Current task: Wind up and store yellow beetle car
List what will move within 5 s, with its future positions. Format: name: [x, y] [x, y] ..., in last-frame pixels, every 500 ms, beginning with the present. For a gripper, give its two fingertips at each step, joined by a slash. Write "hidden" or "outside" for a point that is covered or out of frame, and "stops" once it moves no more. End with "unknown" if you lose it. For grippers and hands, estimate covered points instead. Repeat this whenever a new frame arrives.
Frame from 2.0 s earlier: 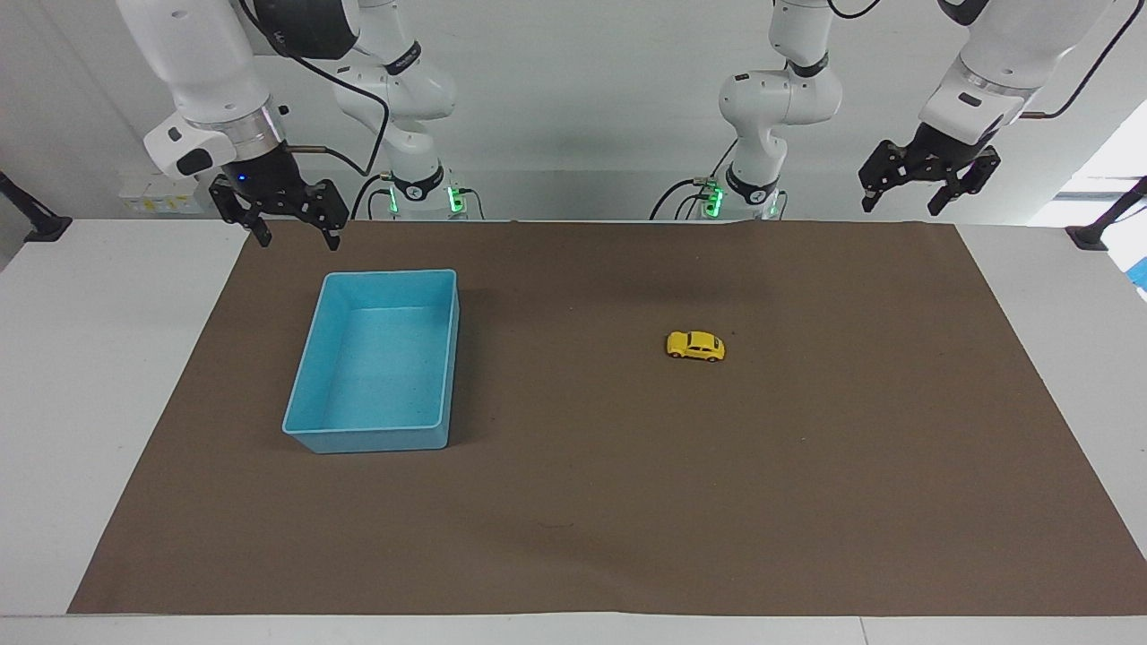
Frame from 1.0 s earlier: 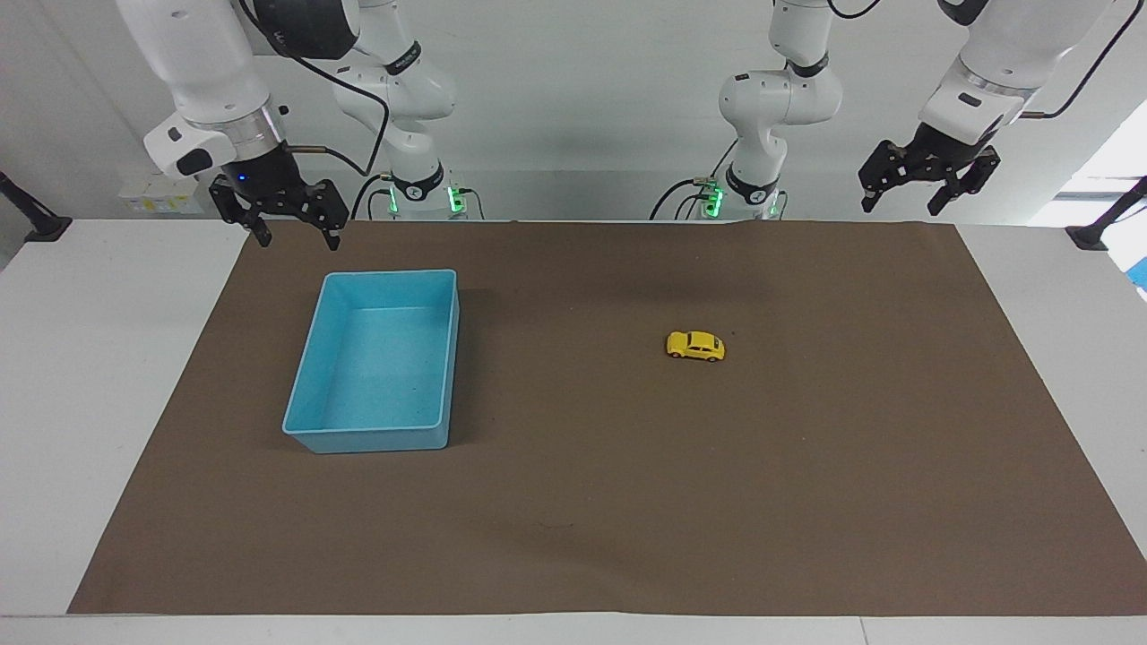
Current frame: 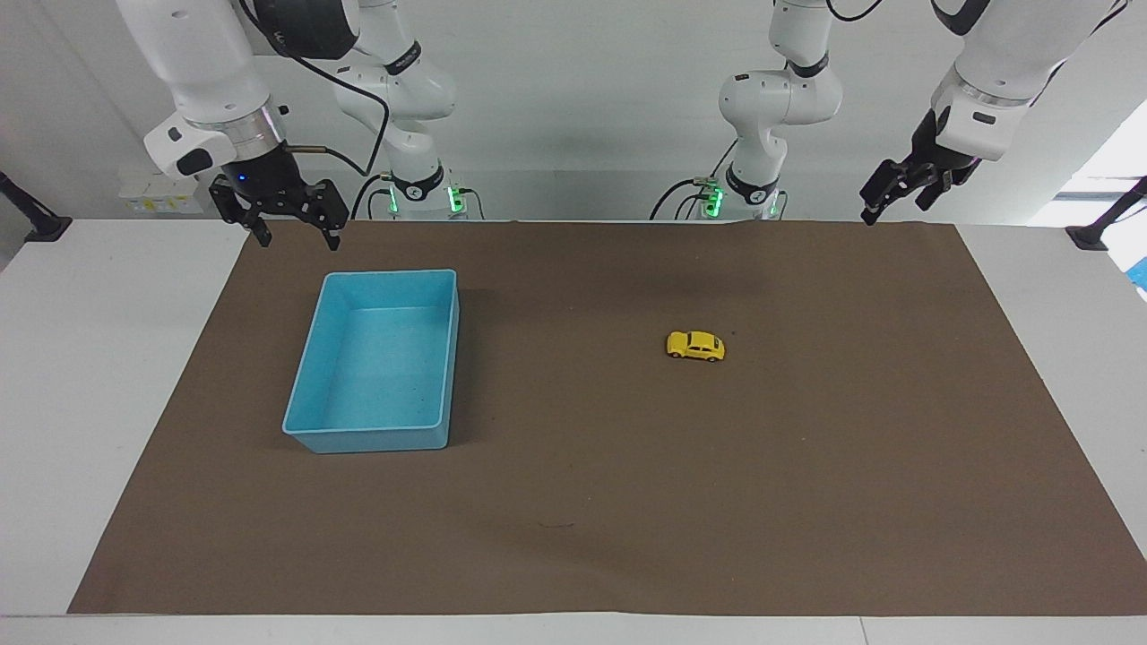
yellow toy beetle car: [695, 346] [695, 346] [695, 346] [695, 346] [695, 346] [695, 346] [695, 346] [695, 346] [699, 355] [700, 355] [729, 355]
robot's left gripper: [872, 219]/[922, 205] [866, 244]/[898, 214] [873, 280]/[867, 236] [842, 305]/[823, 261] [765, 328]/[749, 286] [701, 353]/[691, 314] [704, 361]/[693, 323] [702, 359]/[694, 334] [702, 358]/[695, 343] [704, 359]/[697, 344] [734, 359]/[728, 343]

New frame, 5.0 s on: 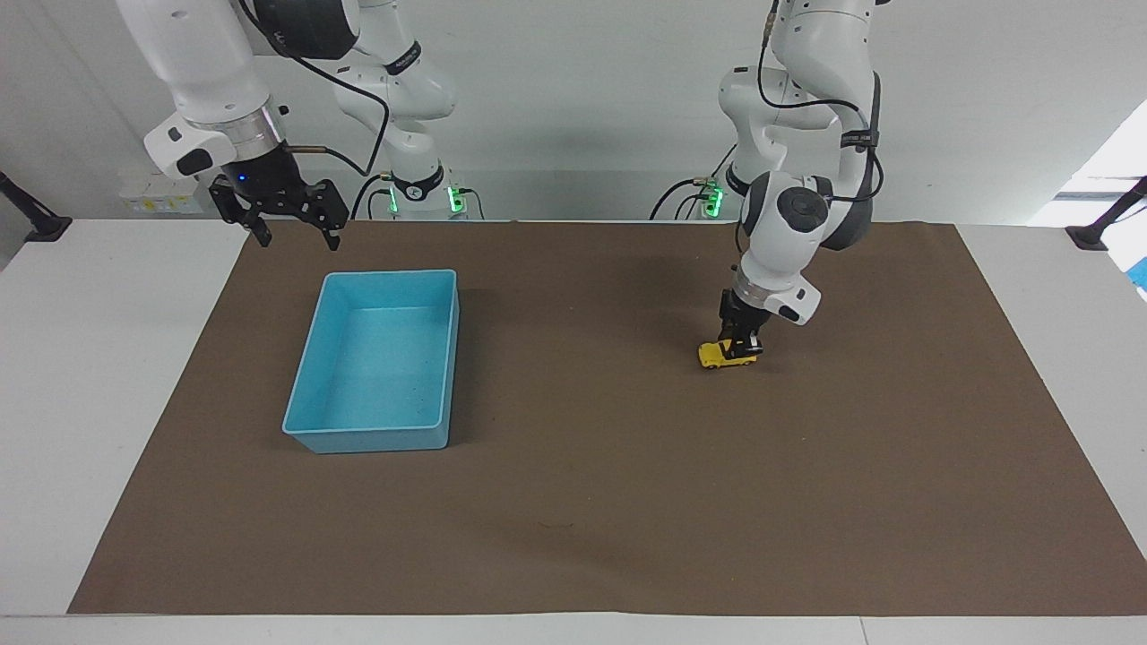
yellow toy beetle car: [728, 355] [751, 355] [743, 353] [641, 363] [498, 375] stops
robot's left gripper: [732, 359]/[726, 343] [756, 359]/[750, 344] [759, 364]/[749, 339] [764, 363]/[750, 322] [764, 363]/[750, 322] [765, 363]/[751, 322] [786, 354]/[777, 312] [821, 335]/[821, 294] [831, 323]/[845, 287] [842, 312]/[870, 284] [849, 271]/[902, 264]
robot's right gripper: [269, 241]/[332, 245] [269, 241]/[332, 245] [269, 241]/[332, 245] [269, 241]/[332, 245] [269, 241]/[332, 245] [269, 241]/[332, 245] [283, 247]/[346, 250] [327, 273]/[384, 285] [359, 279]/[405, 306] [408, 306]/[438, 344] [447, 330]/[459, 373]

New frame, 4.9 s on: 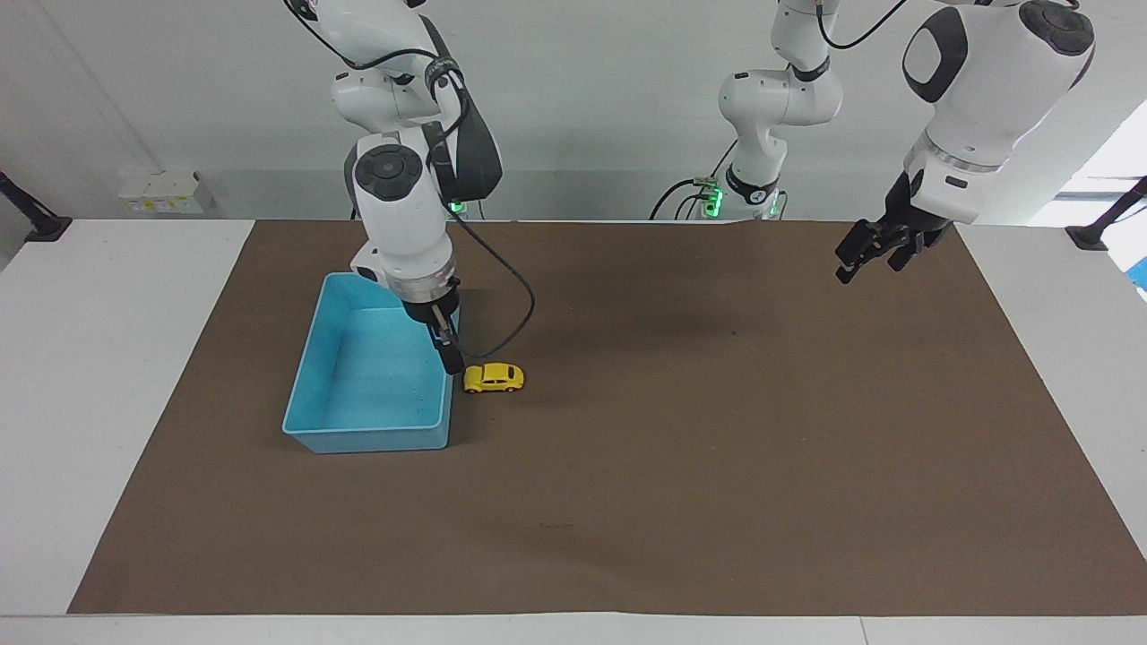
yellow toy beetle car: [493, 378] [493, 378] [493, 378] [491, 374] [494, 364] [490, 347] [482, 331] [446, 335] [398, 343] [377, 345] [377, 348]
robot's left gripper: [847, 277]/[895, 266] [859, 262]/[921, 263] [851, 260]/[913, 262] [860, 220]/[923, 222] [860, 219]/[923, 221] [859, 219]/[922, 221] [853, 218]/[916, 221] [871, 219]/[933, 220] stops
robot's right gripper: [439, 327]/[454, 370] [478, 339]/[481, 381] [496, 350]/[499, 390] [497, 361]/[498, 390] [500, 357]/[501, 379] [497, 341]/[499, 363] [490, 321]/[492, 342] [452, 324]/[461, 344] [401, 329]/[421, 344] [367, 332]/[393, 338] [369, 336]/[395, 338]

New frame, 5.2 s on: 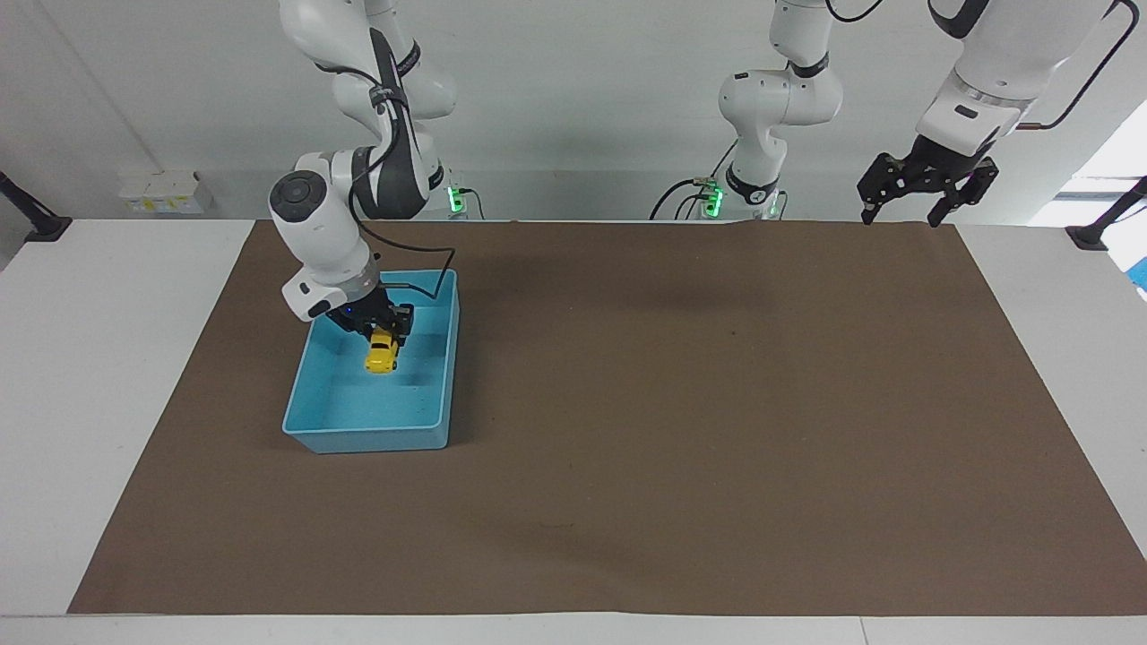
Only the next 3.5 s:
robot's right gripper: [374, 340]/[400, 341] [385, 339]/[409, 340] [379, 337]/[411, 338] [341, 322]/[391, 323] [278, 294]/[335, 299] [260, 250]/[319, 258] [249, 224]/[310, 232] [250, 227]/[312, 236]

